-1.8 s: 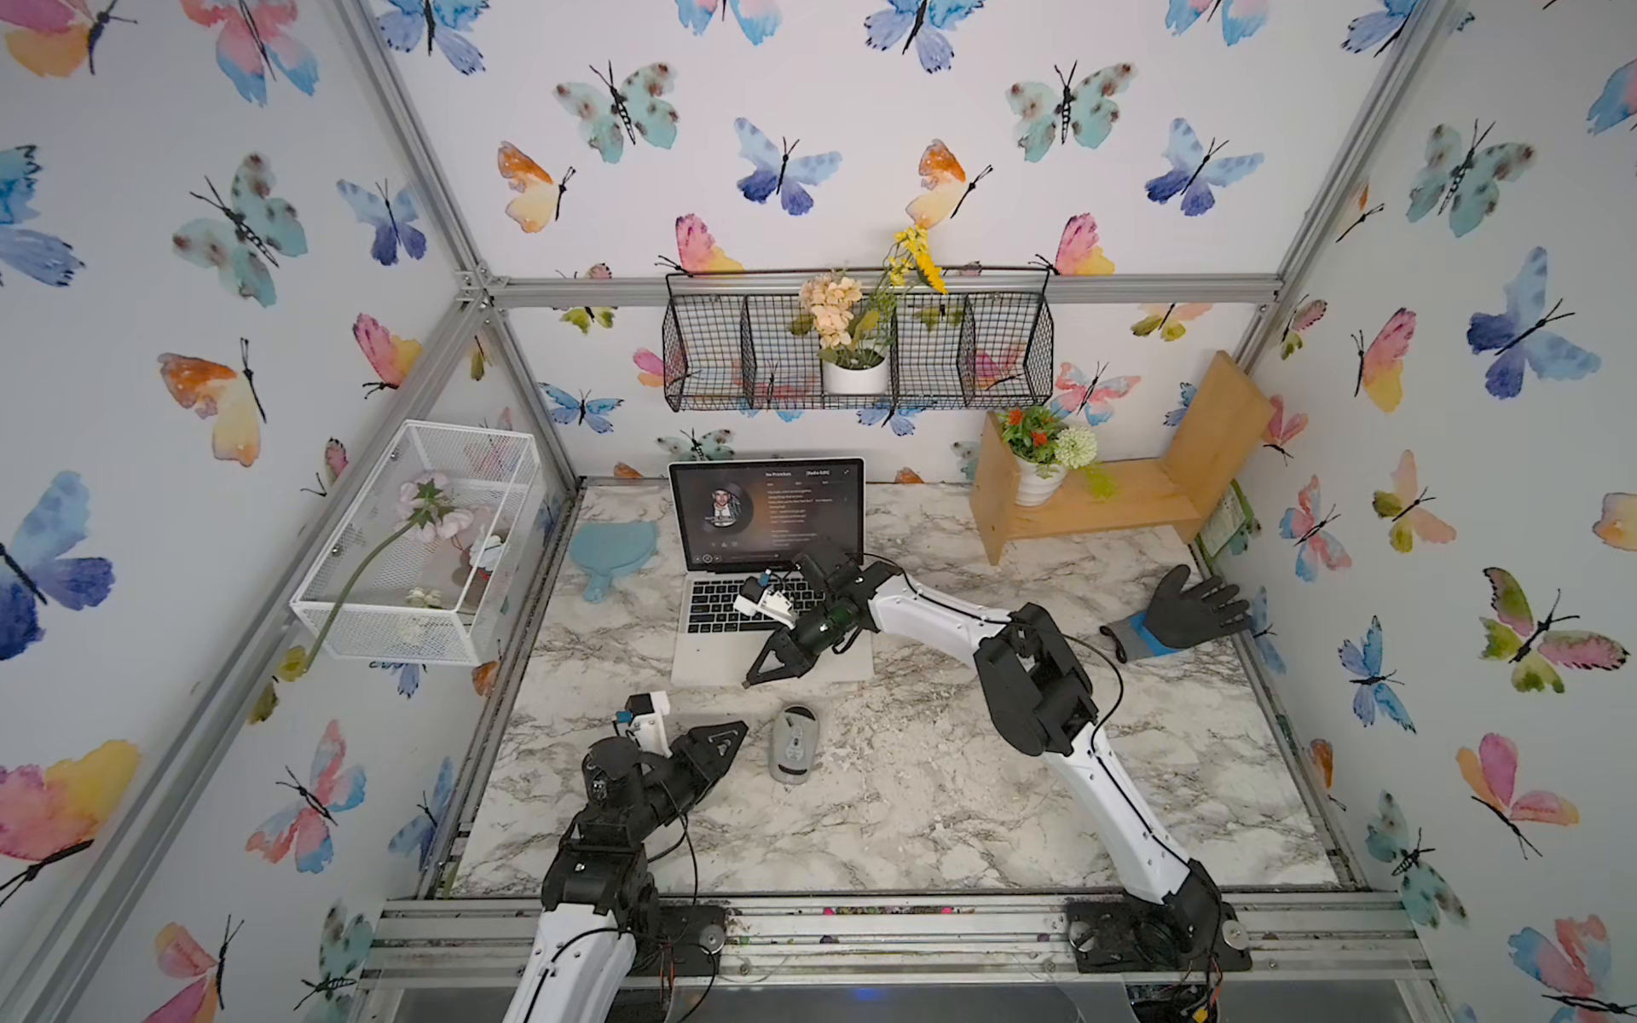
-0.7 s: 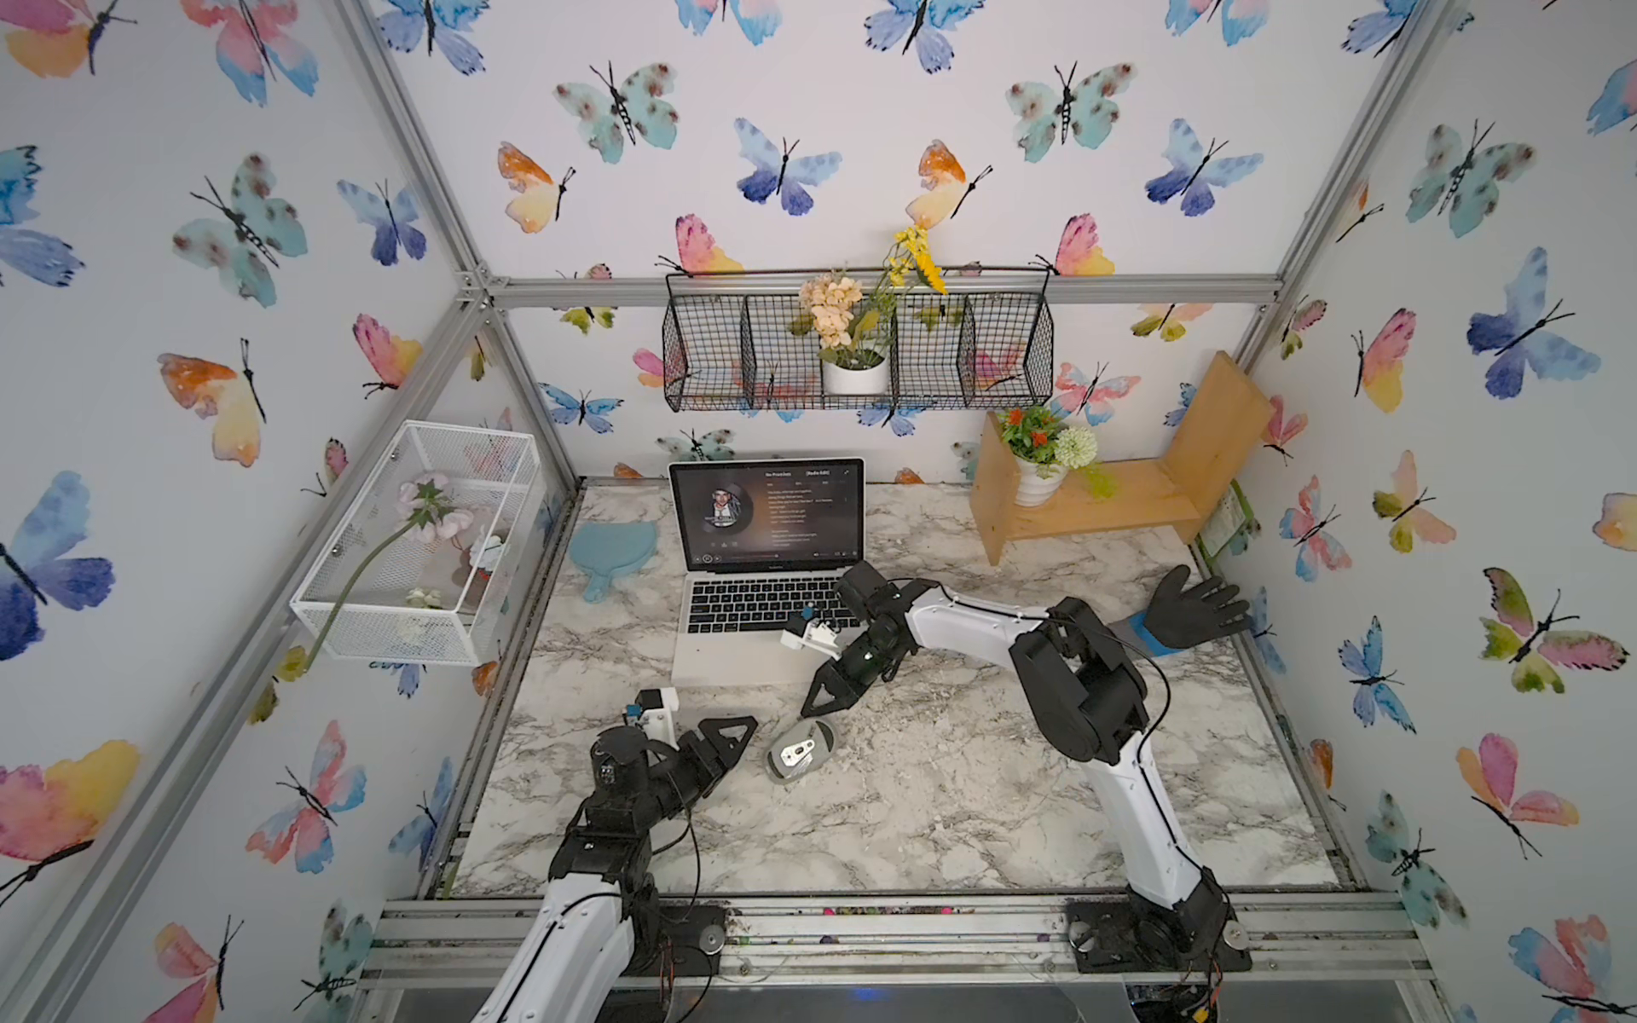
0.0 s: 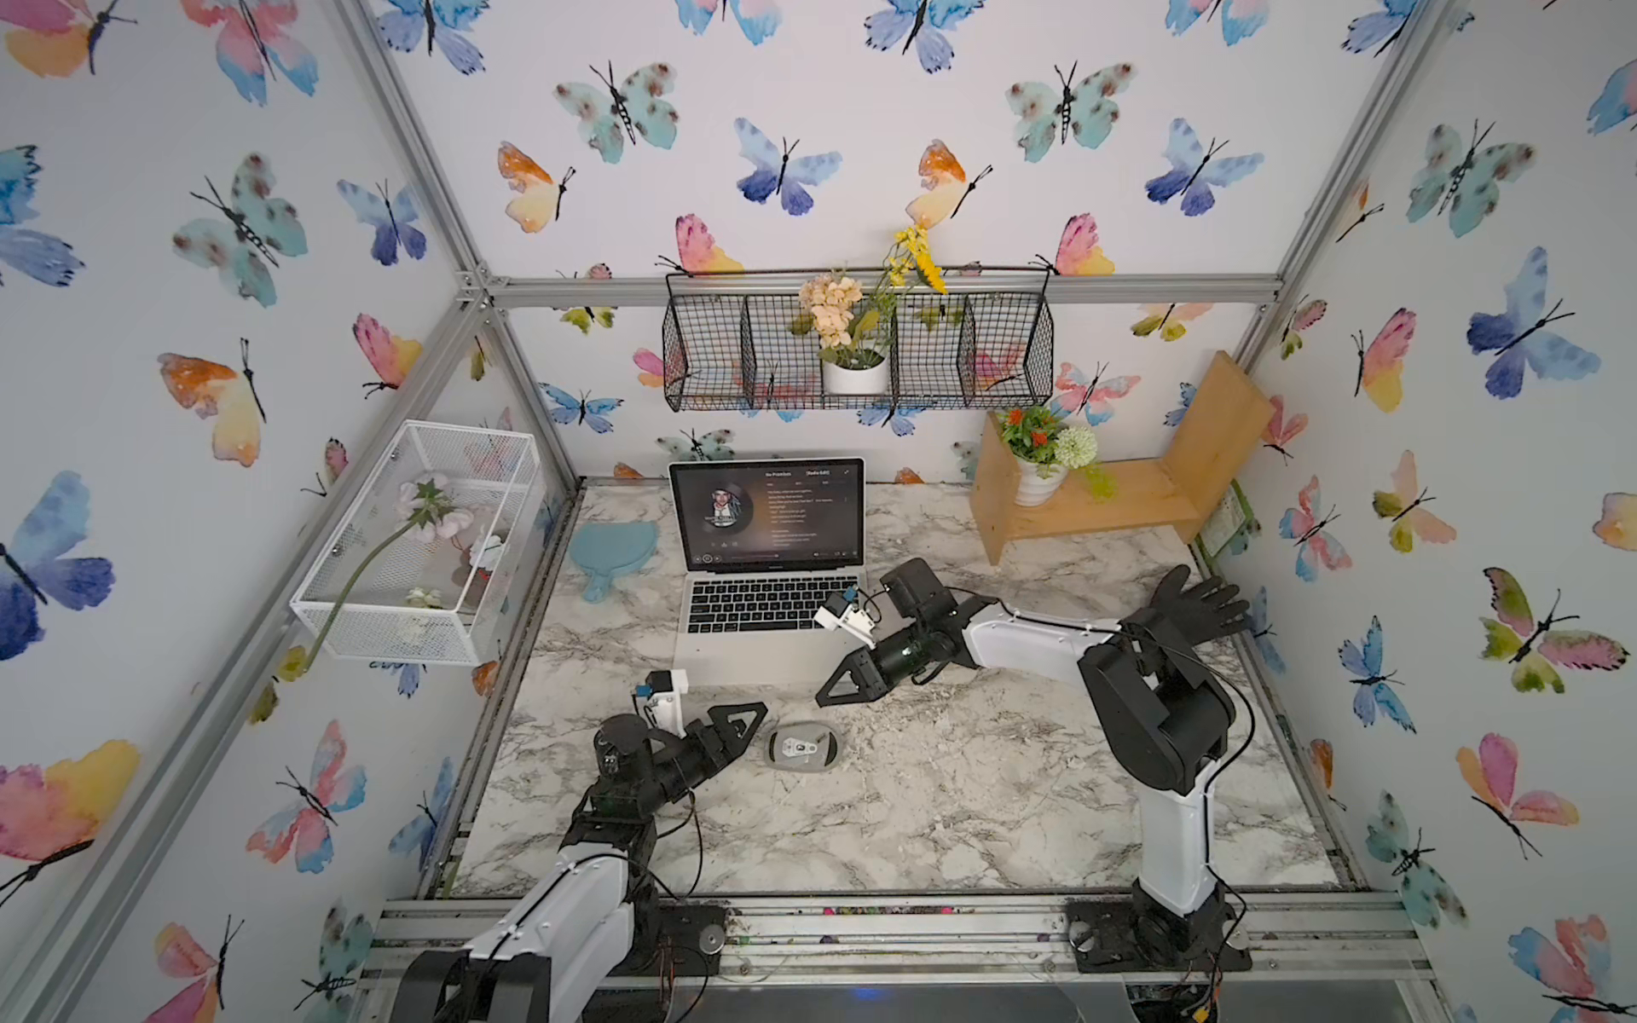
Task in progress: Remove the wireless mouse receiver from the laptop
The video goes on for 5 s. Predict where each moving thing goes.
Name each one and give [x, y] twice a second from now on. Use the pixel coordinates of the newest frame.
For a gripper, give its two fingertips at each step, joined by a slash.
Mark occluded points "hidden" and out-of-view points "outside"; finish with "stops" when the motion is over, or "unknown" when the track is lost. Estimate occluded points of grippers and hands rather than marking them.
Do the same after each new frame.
grey wireless mouse: [803, 744] [803, 744] [804, 744] [806, 746] [804, 741] [805, 735] [820, 714] [851, 712] [885, 716] [858, 643] [842, 532]
robot's left gripper: [744, 725]/[764, 709] [752, 742]/[772, 721] [764, 738]/[783, 722] [779, 750]/[797, 736] [795, 758]/[810, 747] [801, 757]/[810, 750] [810, 733]/[819, 727] [840, 701]/[844, 698] [878, 724]/[877, 719] [874, 711]/[874, 702] [861, 536]/[859, 533]
robot's right gripper: [817, 702]/[819, 701] [809, 738]/[810, 737] [808, 747]/[809, 746] [815, 752]/[816, 751] [831, 750]/[832, 749] [832, 746]/[833, 745] [870, 686]/[872, 685] [911, 636]/[912, 631] [887, 669]/[887, 663] [889, 658]/[888, 653] [826, 609]/[825, 604]

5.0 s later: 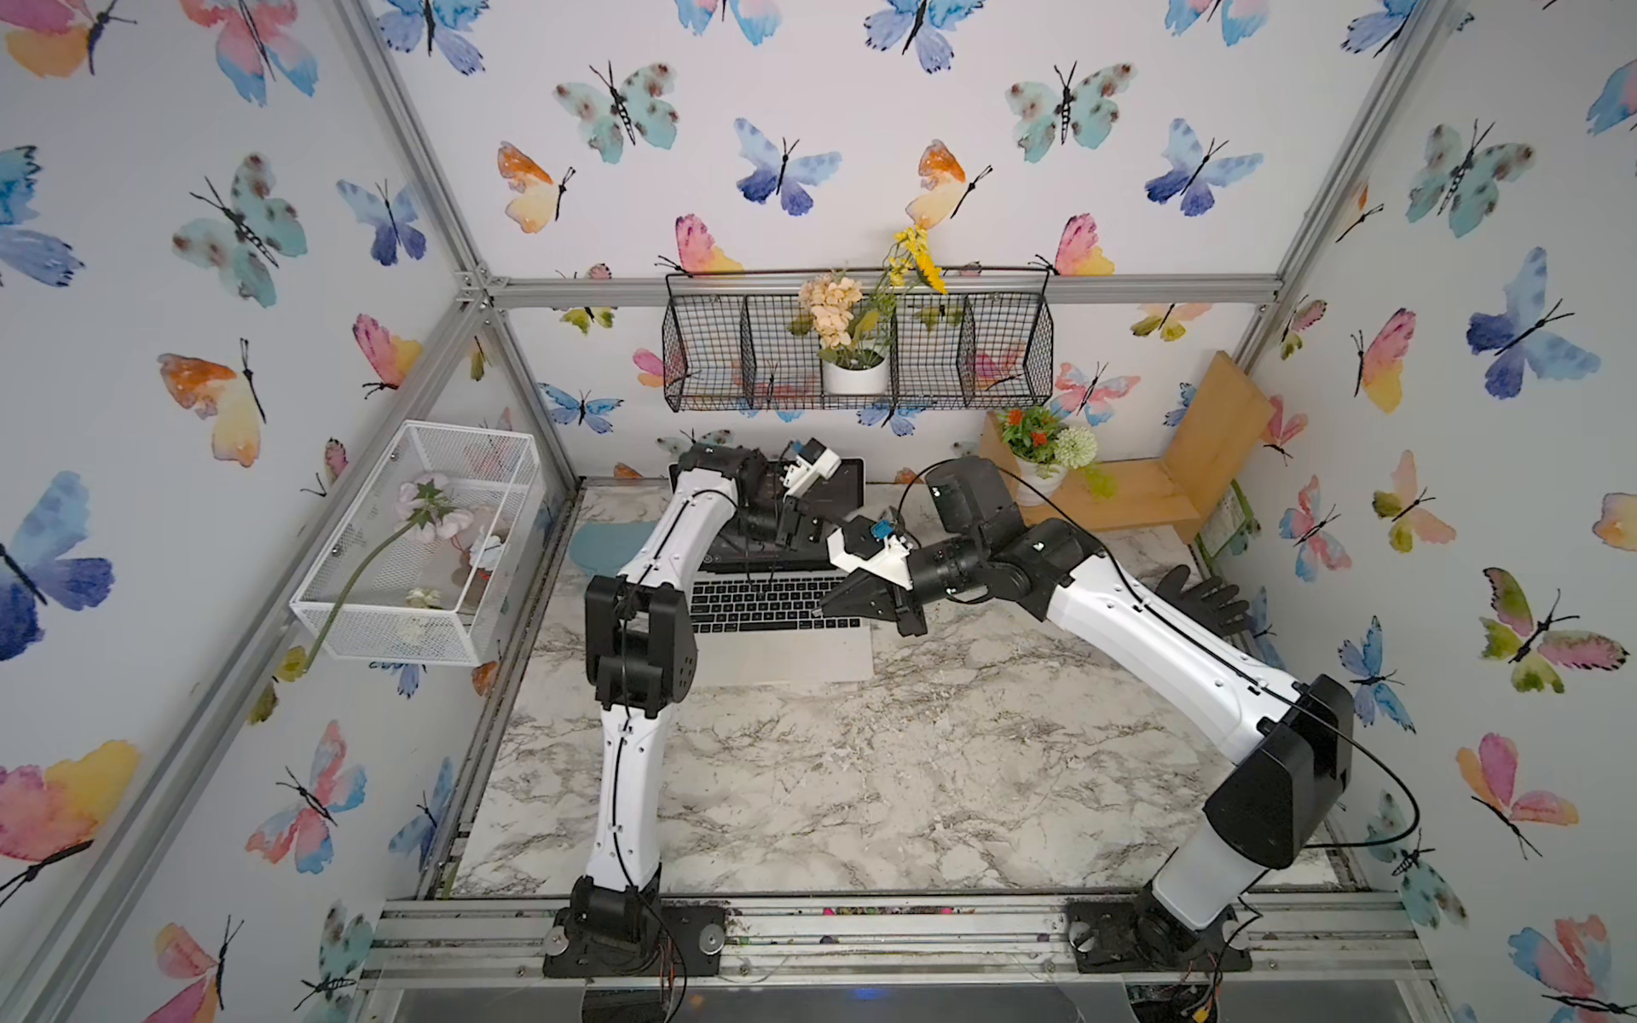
grey wireless mouse: [842, 532] [844, 494] [841, 565] [838, 636] [837, 666] stops
robot's left gripper: [861, 536]/[859, 533] [841, 502]/[842, 497] [838, 638]/[841, 634] [825, 677]/[832, 672] [821, 684]/[830, 679] stops
robot's right gripper: [826, 609]/[825, 604] [841, 569]/[841, 563] [884, 564]/[885, 559] [868, 641]/[866, 636] [862, 658]/[859, 653] [857, 656]/[854, 651] [856, 669]/[852, 664] stops

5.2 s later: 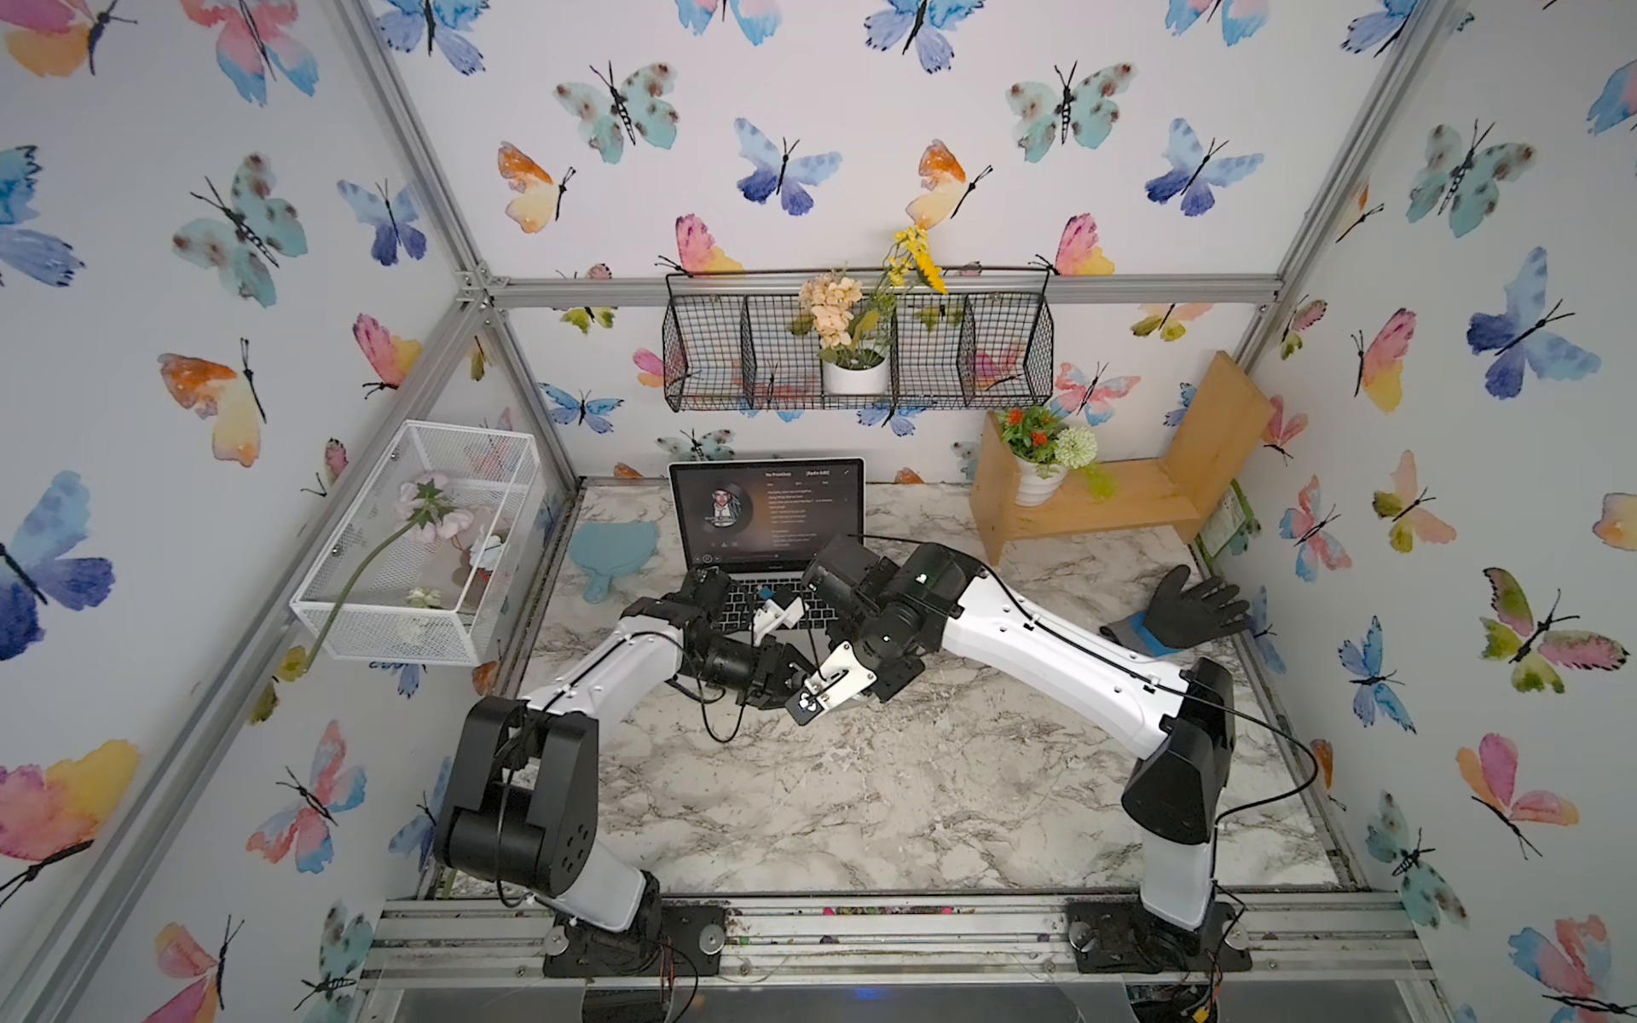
robot's right gripper: [861, 680]/[850, 667] [864, 687]/[844, 661] [864, 671]/[830, 596] [958, 433]/[1010, 411] [882, 580]/[902, 588] [870, 591]/[887, 604] [858, 625]/[872, 637] [855, 634]/[869, 645] [851, 640]/[866, 649] [849, 628]/[865, 636] [850, 624]/[866, 633]

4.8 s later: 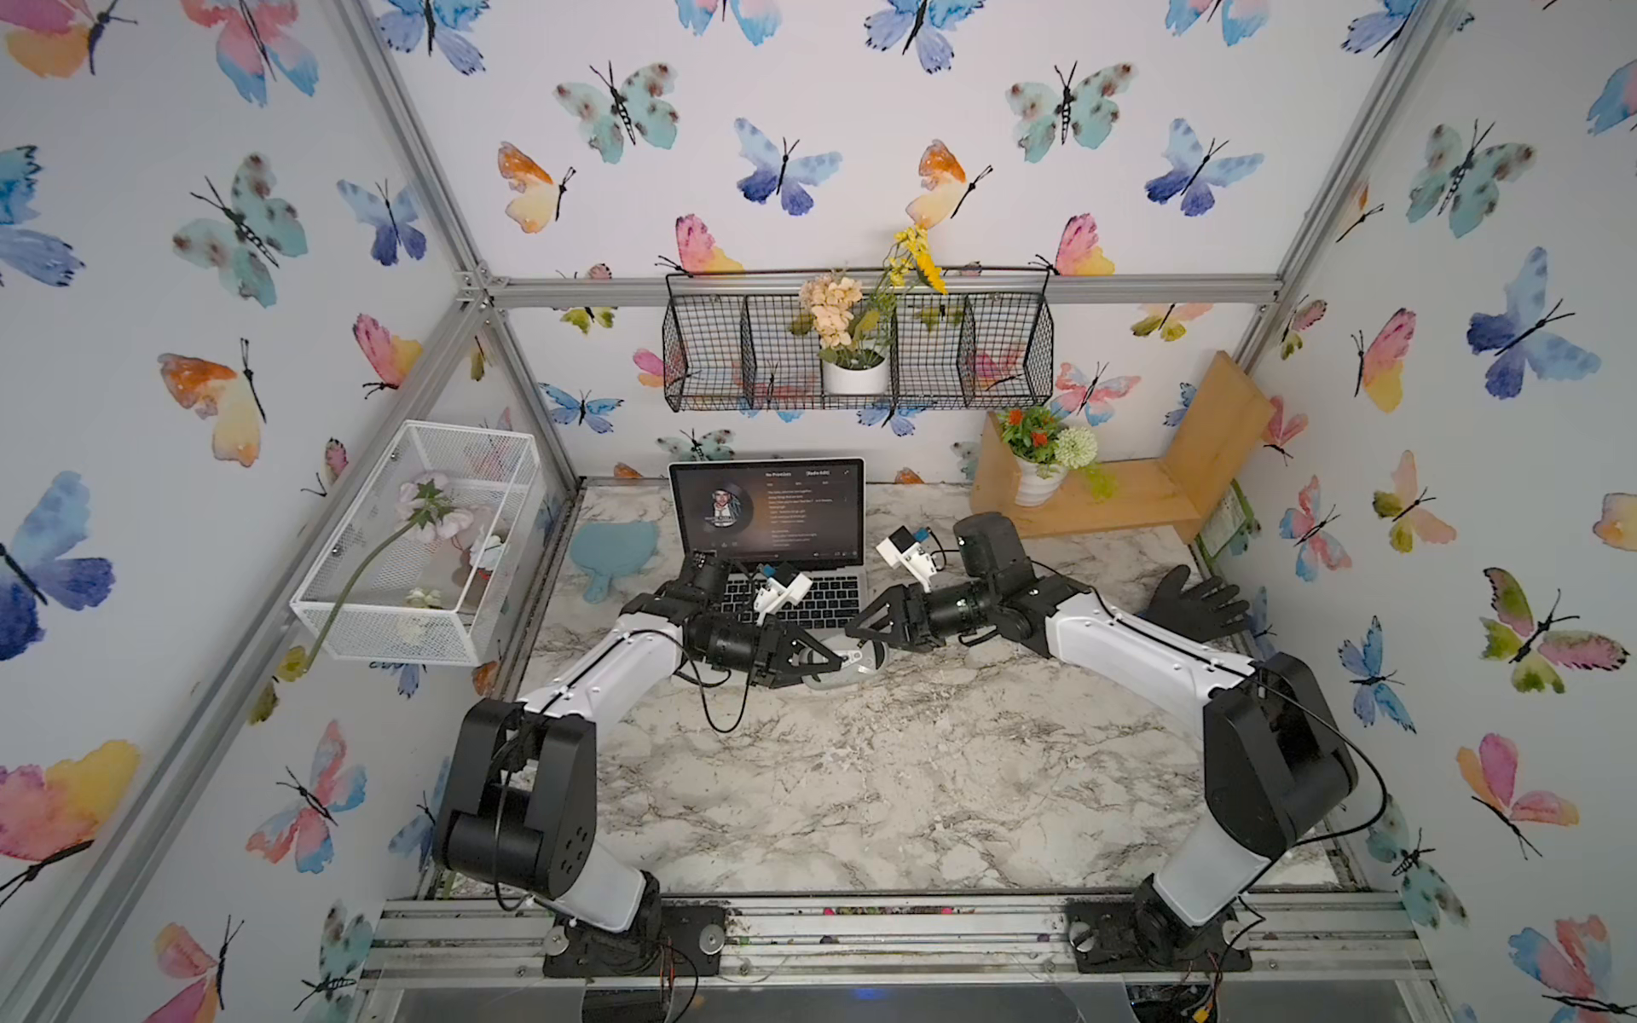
small black USB receiver: hidden hidden hidden hidden hidden hidden hidden hidden [862, 662] [863, 673] [864, 721]
robot's right gripper: [848, 629]/[864, 637] [856, 624]/[871, 631] [860, 639]/[875, 644] [854, 641]/[869, 646] [848, 645]/[864, 649] [852, 635]/[868, 638] [858, 631]/[873, 635] [859, 632]/[874, 635] [858, 625]/[876, 630] [865, 610]/[887, 618] [878, 600]/[898, 607]

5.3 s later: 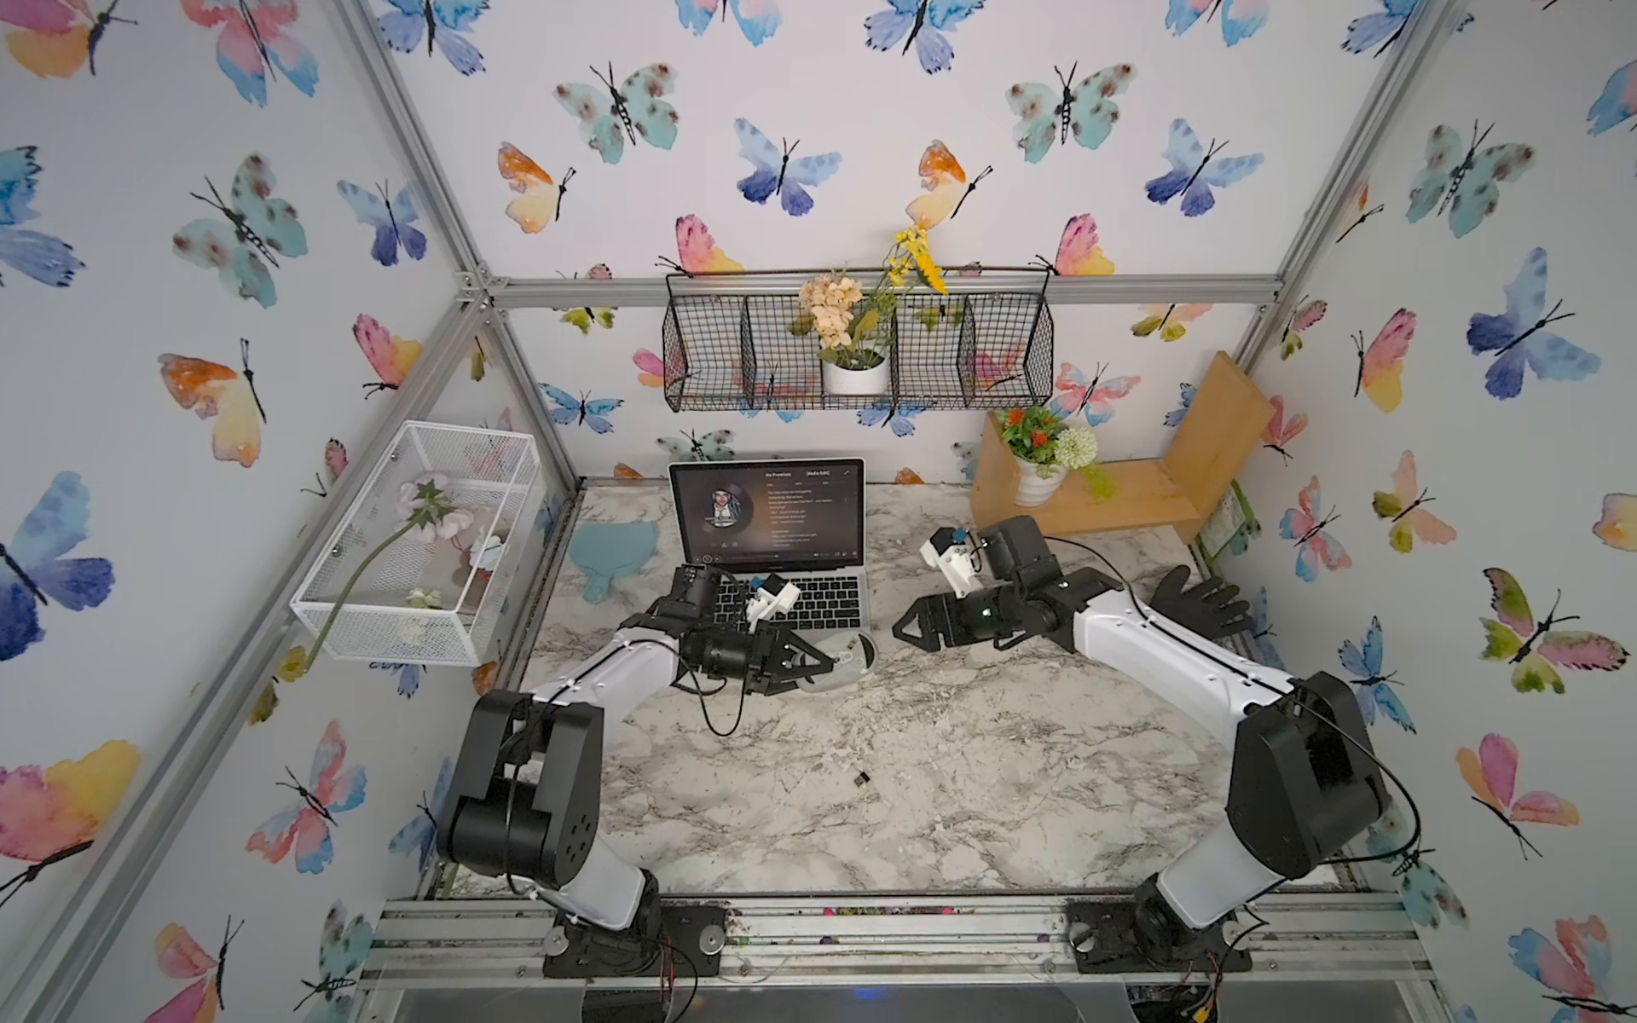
grey wireless mouse: [836, 660] [780, 680] [773, 680] [774, 693] [775, 706] stops
robot's left gripper: [827, 673]/[831, 664] [775, 698]/[780, 686] [767, 700]/[773, 690] [765, 709]/[771, 697] [766, 727]/[775, 714] [774, 731]/[783, 719] stops
robot's right gripper: [893, 633]/[928, 626] [893, 794]/[895, 726] [884, 779]/[861, 728] [890, 791]/[865, 750] [877, 790]/[859, 759] stops

